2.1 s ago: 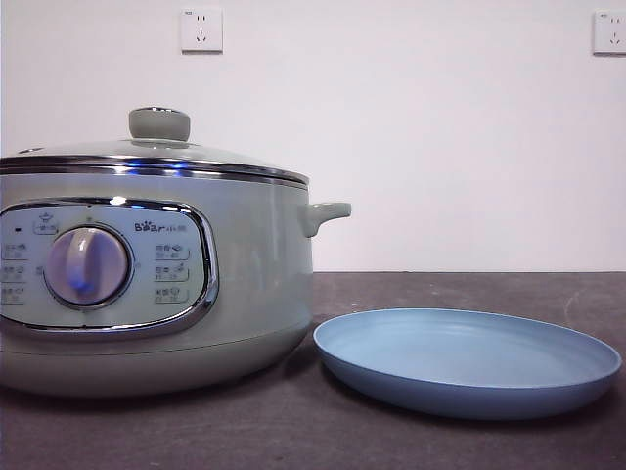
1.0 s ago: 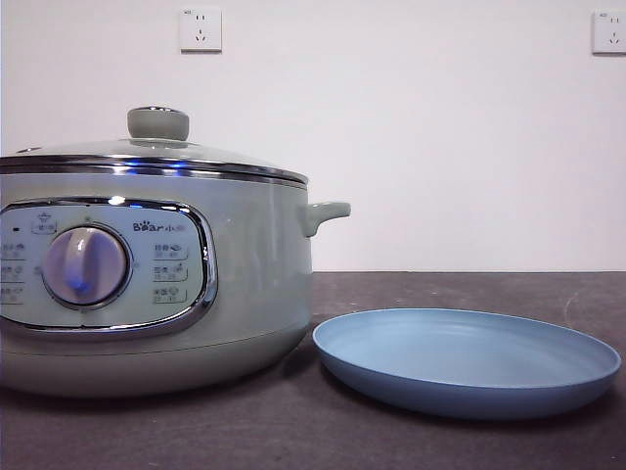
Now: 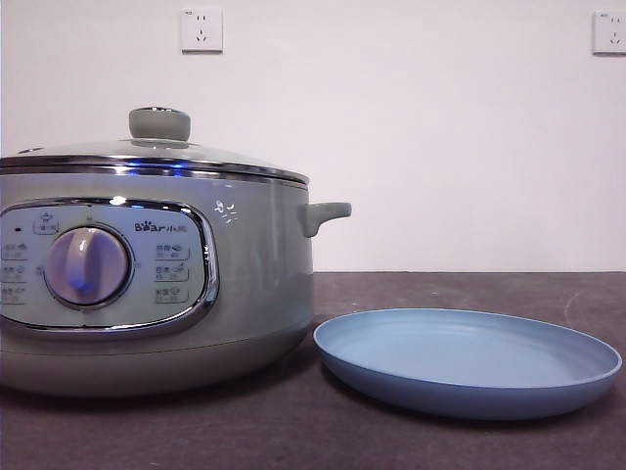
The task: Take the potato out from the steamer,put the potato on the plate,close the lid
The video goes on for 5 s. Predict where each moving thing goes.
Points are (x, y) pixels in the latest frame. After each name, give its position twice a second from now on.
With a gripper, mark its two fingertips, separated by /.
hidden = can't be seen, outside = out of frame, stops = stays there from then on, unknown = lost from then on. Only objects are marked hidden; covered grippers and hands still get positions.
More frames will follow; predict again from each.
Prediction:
glass lid with grey knob: (154, 157) (154, 157) (154, 157) (154, 157) (154, 157) (154, 157) (153, 157) (150, 150) (152, 123) (169, 29) hidden
left gripper: outside outside outside outside (130, 68)/(187, 39) (142, 116)/(198, 100) (136, 137)/(190, 125) (143, 120)/(187, 117) (143, 96)/(188, 96) outside outside

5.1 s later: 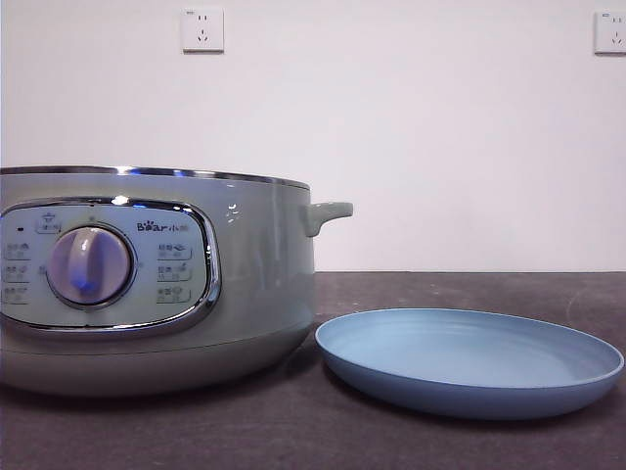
orange-brown potato: hidden hidden hidden hidden hidden hidden hidden (508, 51) (498, 165) (483, 335) (485, 330)
right gripper: outside outside (144, 40)/(228, 92) (124, 177)/(209, 202) (120, 240)/(192, 253) outside outside (467, 56)/(543, 46) (457, 170)/(531, 159) (442, 340)/(514, 328) (426, 328)/(525, 323)

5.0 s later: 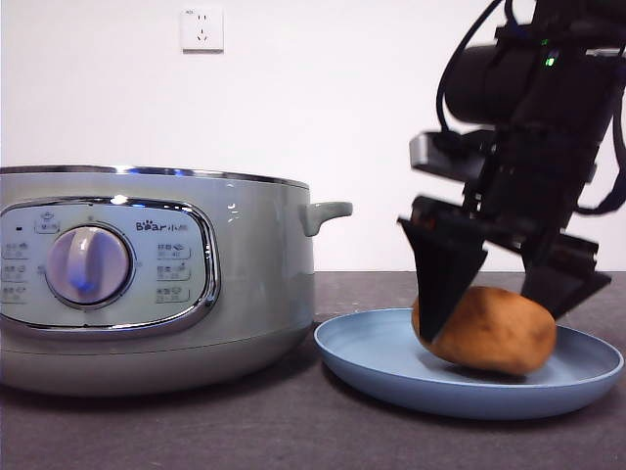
glass lid with grey knob: hidden hidden (162, 23) (153, 119) (148, 153) stops
orange-brown potato: (484, 330) (499, 335) (493, 337) stops
left gripper: outside outside outside (155, 83)/(195, 80) (150, 124)/(188, 120) (152, 125)/(190, 120) (153, 125)/(192, 120) (150, 129)/(194, 124) (150, 113)/(209, 103) outside outside
right gripper: (426, 340)/(526, 333) (418, 118)/(493, 147) outside outside outside outside outside outside outside outside outside

